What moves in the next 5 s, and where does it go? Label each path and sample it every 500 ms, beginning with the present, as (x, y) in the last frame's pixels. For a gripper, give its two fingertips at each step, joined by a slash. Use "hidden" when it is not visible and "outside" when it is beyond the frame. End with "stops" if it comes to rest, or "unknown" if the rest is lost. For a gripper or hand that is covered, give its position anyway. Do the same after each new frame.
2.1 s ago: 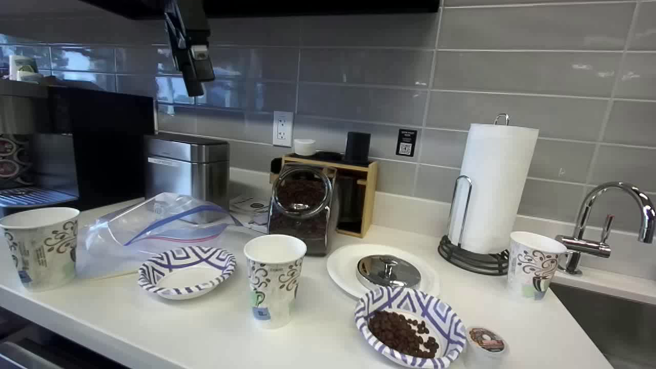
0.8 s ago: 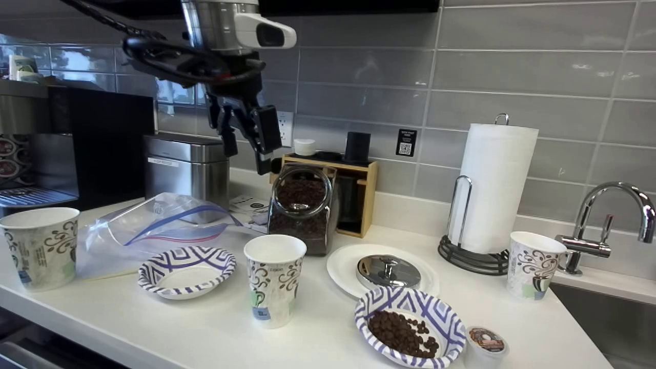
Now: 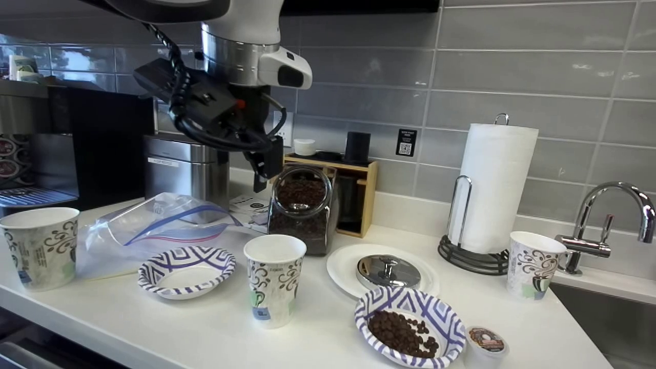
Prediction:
gripper: (258, 189)/(223, 164) (241, 191)/(202, 156) (269, 209)/(229, 170) (297, 226)/(260, 189) (300, 229)/(268, 192) (301, 231)/(275, 195) (296, 227)/(278, 194) (291, 224)/(278, 193) (290, 220)/(282, 198) (286, 216)/(282, 206) (286, 212)/(285, 210)

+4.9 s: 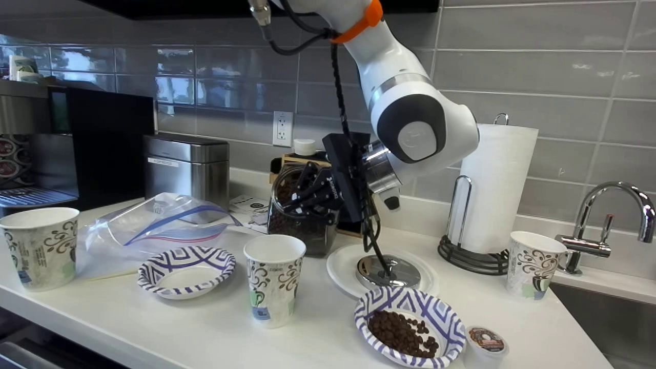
clear plastic scoop: (297, 207) (297, 206) (297, 204) (296, 205) (294, 205) (296, 201) (300, 194) (294, 193) (289, 191) (284, 191) (282, 196)
gripper: (286, 212)/(285, 210) (288, 210)/(288, 208) (289, 208)/(289, 207) (291, 211)/(290, 210) (292, 210)/(291, 208) (294, 207)/(293, 205) (296, 201)/(295, 199) (290, 189)/(290, 188) (276, 189)/(275, 187) (274, 203)/(272, 201) (271, 216)/(269, 215)

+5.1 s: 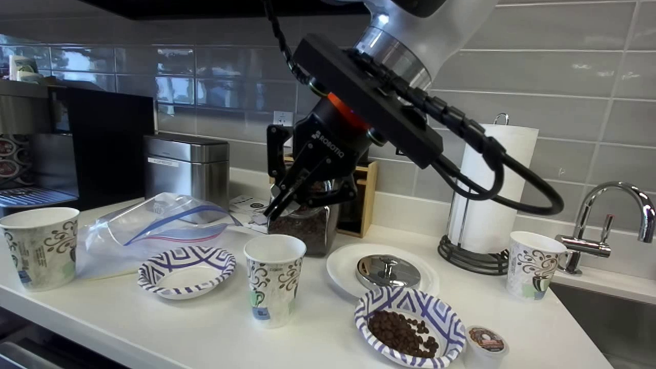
clear plastic scoop: (281, 198) (277, 208) (291, 218) (292, 219) (291, 218) (290, 218) (287, 217) (284, 216) (286, 216) (288, 216) (291, 211)
gripper: (272, 220)/(269, 218) (267, 229)/(264, 227) (282, 239)/(280, 238) (286, 238)/(283, 237) (281, 239)/(279, 238) (282, 237)/(279, 237) (281, 236)/(278, 236) (277, 227)/(274, 227) (284, 221)/(281, 222) (282, 224)/(280, 224) (279, 226)/(276, 226)

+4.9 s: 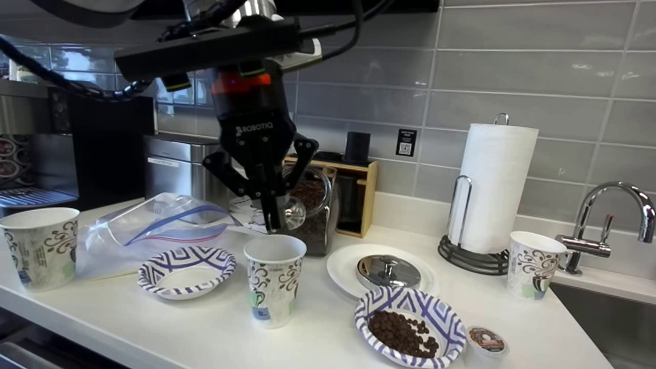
clear plastic scoop: (290, 214) (294, 191) (286, 171) (291, 174) (295, 185) (297, 193) (297, 198) (298, 204) stops
gripper: (279, 227)/(276, 227) (278, 207)/(276, 206) (261, 187)/(259, 185) (267, 189)/(266, 188) (273, 194)/(272, 193) (281, 202)/(280, 201) (288, 207)/(287, 205) (287, 209)/(287, 208) (287, 213)/(287, 211) (288, 213)/(287, 211) (291, 218)/(281, 195)

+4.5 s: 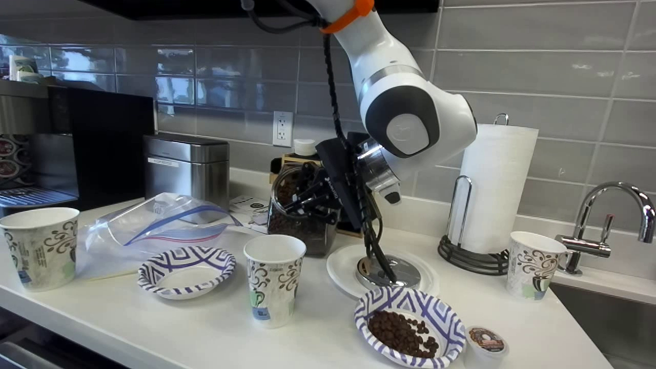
gripper: (288, 213)/(287, 211) (292, 219)/(281, 195) (301, 230)/(281, 190) (315, 230)/(285, 192) (320, 238)/(276, 203) (313, 252)/(264, 217) (311, 259)/(263, 222) (321, 277)/(282, 234) (323, 285)/(300, 240) (325, 287)/(311, 243) (306, 312)/(300, 267)

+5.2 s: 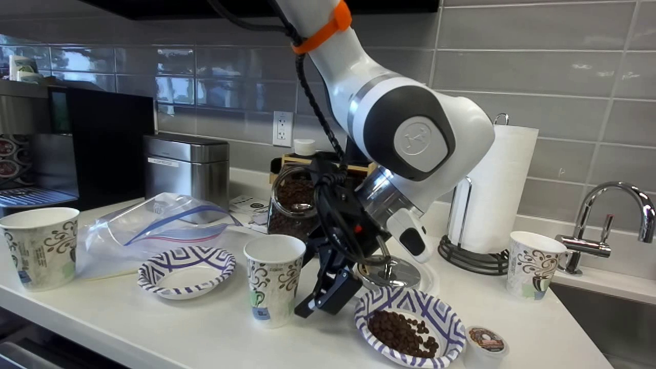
patterned paper cup: (274, 280) (272, 280) (271, 279) (270, 278) (270, 278) (269, 277) (266, 271) (257, 248) (246, 221) (234, 198) (217, 189)
gripper: (299, 315)/(295, 269) (287, 320)/(286, 274) (277, 324)/(279, 279) (266, 319)/(273, 276) (265, 319)/(271, 276) (265, 319)/(270, 276) (264, 310)/(267, 282) (268, 291)/(270, 265) (258, 262)/(258, 239) (248, 236)/(250, 217) (237, 224)/(241, 206)

